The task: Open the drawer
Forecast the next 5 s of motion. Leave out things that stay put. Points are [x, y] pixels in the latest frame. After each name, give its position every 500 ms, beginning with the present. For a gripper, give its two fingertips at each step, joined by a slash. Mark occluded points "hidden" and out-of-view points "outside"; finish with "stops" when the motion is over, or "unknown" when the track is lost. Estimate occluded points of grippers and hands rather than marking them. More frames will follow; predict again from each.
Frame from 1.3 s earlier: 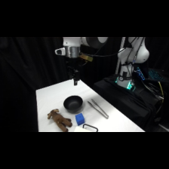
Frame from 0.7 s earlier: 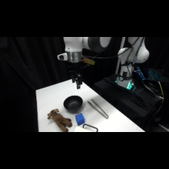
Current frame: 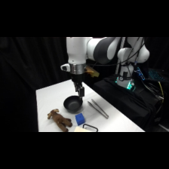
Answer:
wooden drawer with red front and black handle: [89, 130] [89, 130] [89, 130] [89, 130] [89, 130] [89, 130] [89, 130] [89, 130] [89, 130] [88, 128] [87, 126]
black robot gripper: [76, 92]/[81, 100] [78, 100]/[83, 108] [80, 108]/[84, 116] [82, 115]/[85, 123] [84, 119]/[86, 126] [85, 121]/[87, 127] [86, 124]/[88, 128] [87, 126]/[88, 128] [86, 125]/[87, 127] [84, 121]/[85, 124] [84, 118]/[84, 120]

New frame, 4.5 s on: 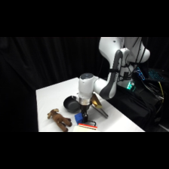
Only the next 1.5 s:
wooden drawer with red front and black handle: [87, 128] [87, 126] [87, 123] [87, 121]
blue cube: [79, 118] [78, 117] [78, 115] [77, 114]
black robot gripper: [84, 121]/[85, 124] [84, 118]/[84, 120] [83, 114]/[84, 116] [83, 110]/[84, 113]

